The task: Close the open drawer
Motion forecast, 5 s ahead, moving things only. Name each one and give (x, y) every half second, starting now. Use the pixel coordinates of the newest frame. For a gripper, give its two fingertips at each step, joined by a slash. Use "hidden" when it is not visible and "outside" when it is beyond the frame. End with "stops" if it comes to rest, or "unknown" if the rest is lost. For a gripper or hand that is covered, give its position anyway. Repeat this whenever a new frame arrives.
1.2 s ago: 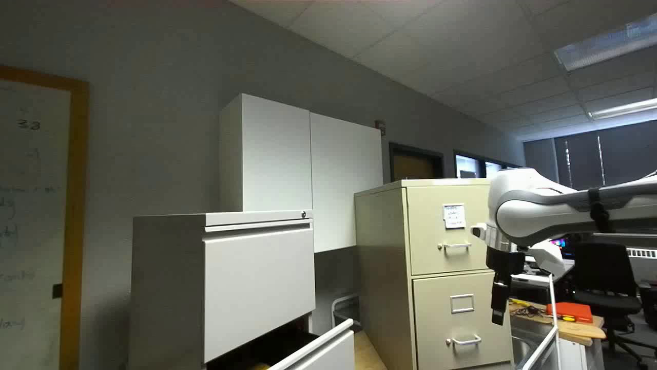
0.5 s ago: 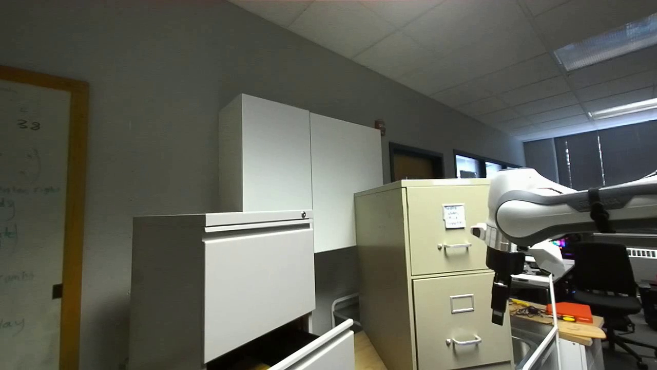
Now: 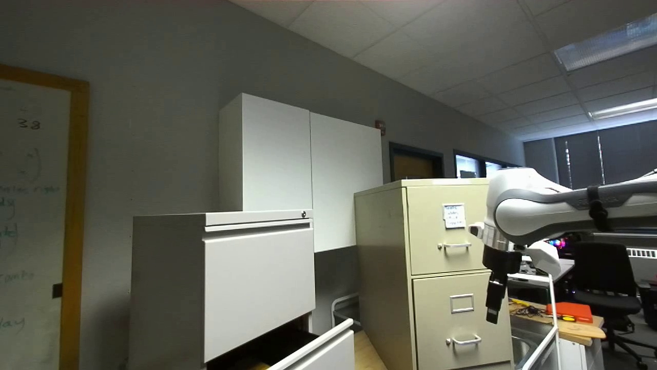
light grey cabinet drawer: (308, 355) (308, 355) (308, 355) (308, 355) (308, 355) (308, 355) (306, 355) (299, 356) (289, 357) (280, 357) (273, 358)
gripper: (497, 305)/(493, 322) (467, 301)/(458, 316) (428, 314)/(419, 322) (389, 340)/(387, 341) (361, 345)/(361, 345) (343, 352)/(343, 352) (335, 352)/(335, 352) (325, 349)/(325, 349) (301, 343)/(301, 343) (282, 340)/(281, 340) (277, 341)/(276, 341)

